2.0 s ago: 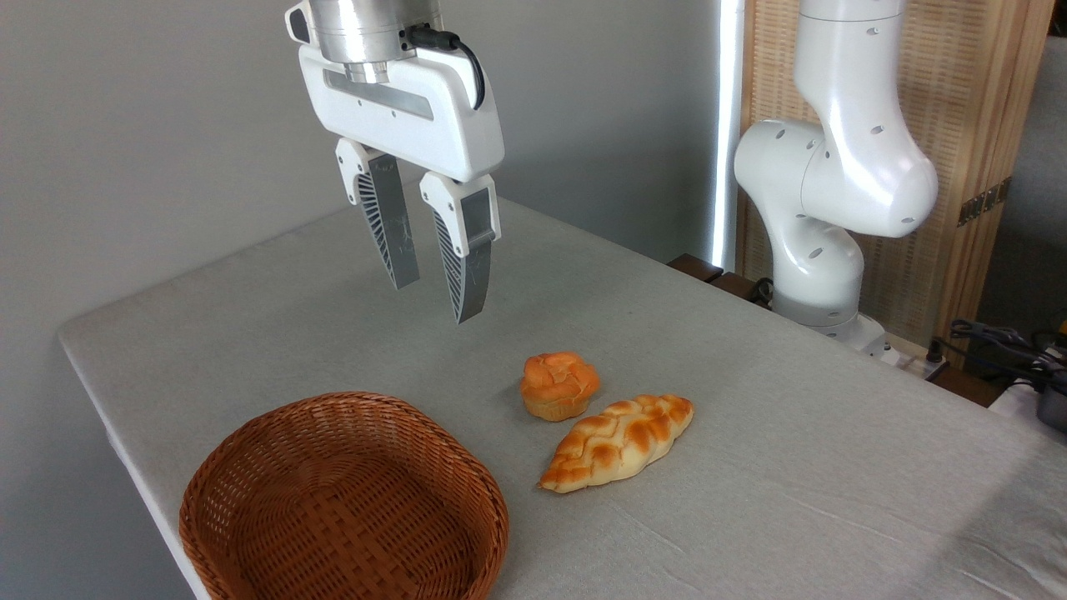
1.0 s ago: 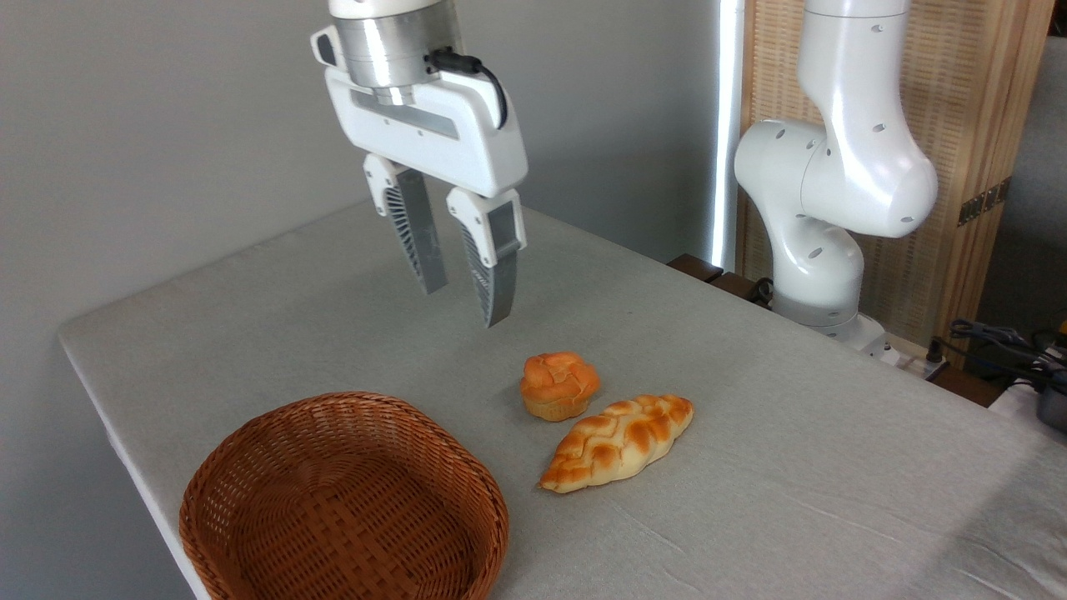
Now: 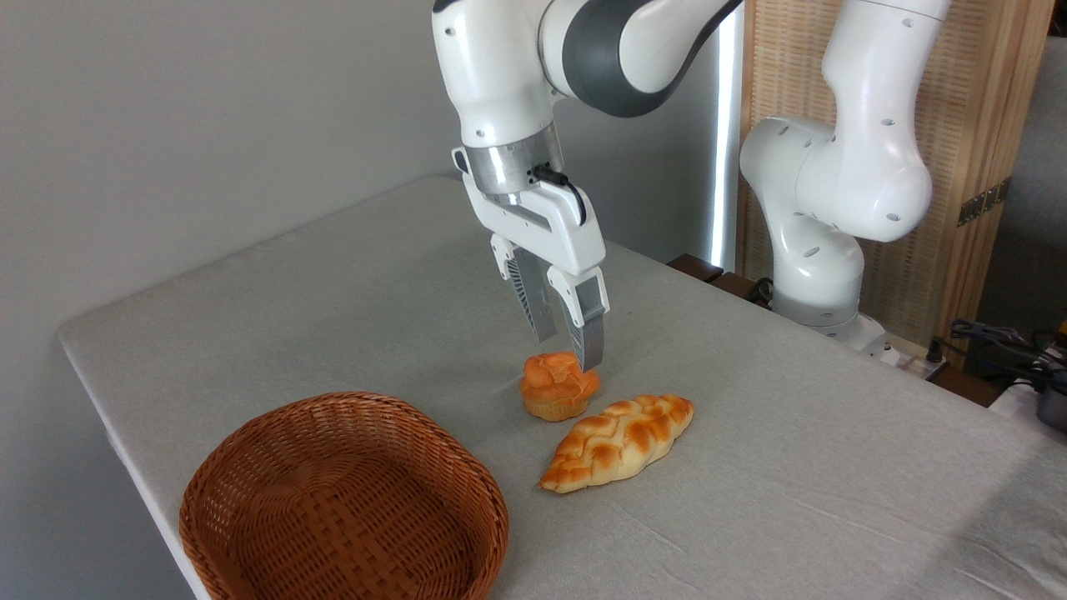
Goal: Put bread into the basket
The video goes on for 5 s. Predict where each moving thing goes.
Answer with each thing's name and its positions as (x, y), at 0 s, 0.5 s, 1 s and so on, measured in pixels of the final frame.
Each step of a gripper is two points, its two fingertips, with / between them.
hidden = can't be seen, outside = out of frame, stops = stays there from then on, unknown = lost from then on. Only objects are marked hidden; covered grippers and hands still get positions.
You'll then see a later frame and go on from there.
round orange bread bun: (558, 385) (558, 385) (549, 377) (533, 357) (447, 380) (492, 362) (500, 360) (509, 359) (512, 359) stops
robot gripper: (547, 338)/(592, 368) (544, 363)/(580, 387) (538, 354)/(568, 376) (527, 333)/(552, 352) (415, 352)/(429, 362) (347, 423)/(362, 433) (391, 376)/(416, 395) (436, 329)/(470, 357) (465, 321)/(500, 350) (484, 339)/(514, 363) (496, 352)/(521, 371)

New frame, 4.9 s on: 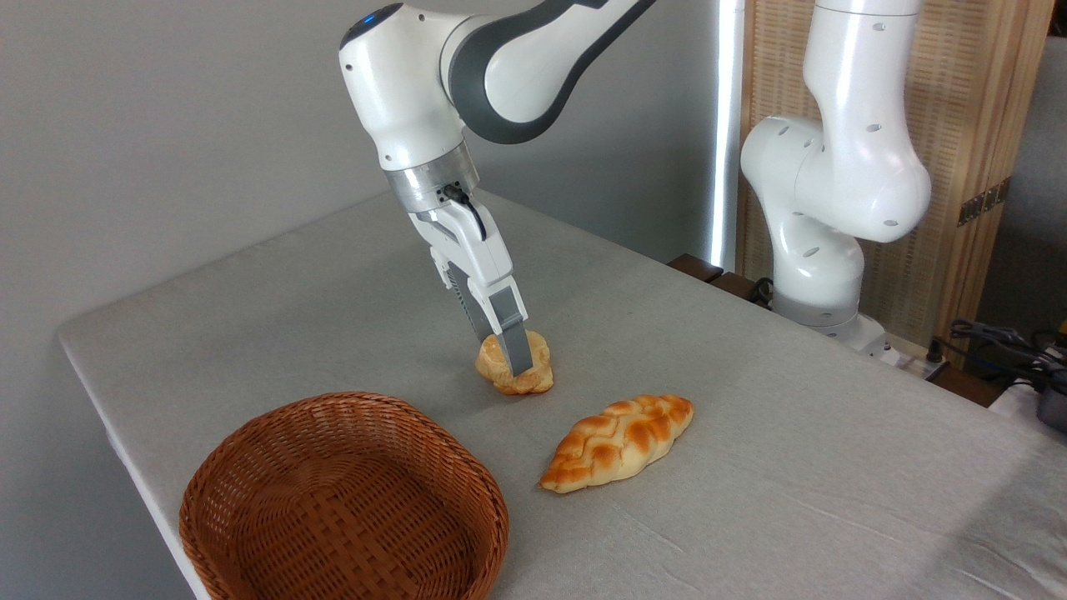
round orange bread bun: (515, 362) (523, 371) (523, 373) (523, 373) (523, 372) (523, 367) (522, 361) (525, 361) (520, 352) (470, 332) (366, 349)
robot gripper: (497, 352)/(523, 372) (495, 355)/(511, 367) (477, 343)/(488, 351) (454, 333)/(463, 338) (465, 346)/(478, 356) (479, 352)/(507, 375) (494, 359)/(536, 394) (500, 361)/(539, 397) (494, 359)/(527, 389) (440, 341)/(469, 366) (327, 347)/(360, 378)

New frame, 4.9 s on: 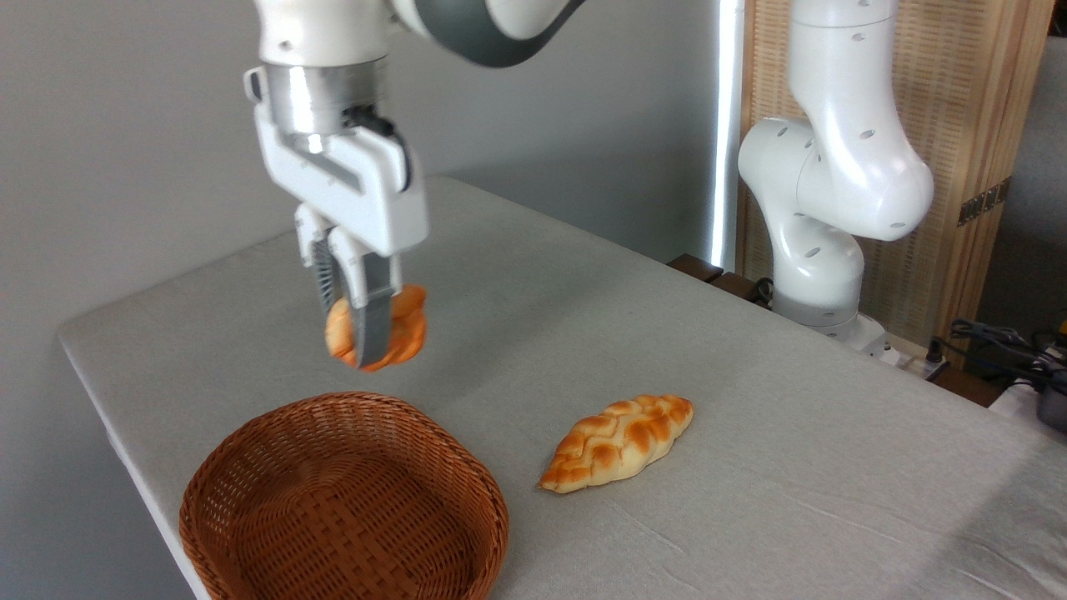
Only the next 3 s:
round orange bread bun: (377, 327) (322, 437) (293, 455) stops
robot gripper: (342, 337)/(373, 363) (270, 388)/(305, 435) (253, 372)/(297, 418) (353, 294)/(412, 332) (399, 294)/(460, 328) (405, 298)/(467, 332) (386, 302)/(447, 337)

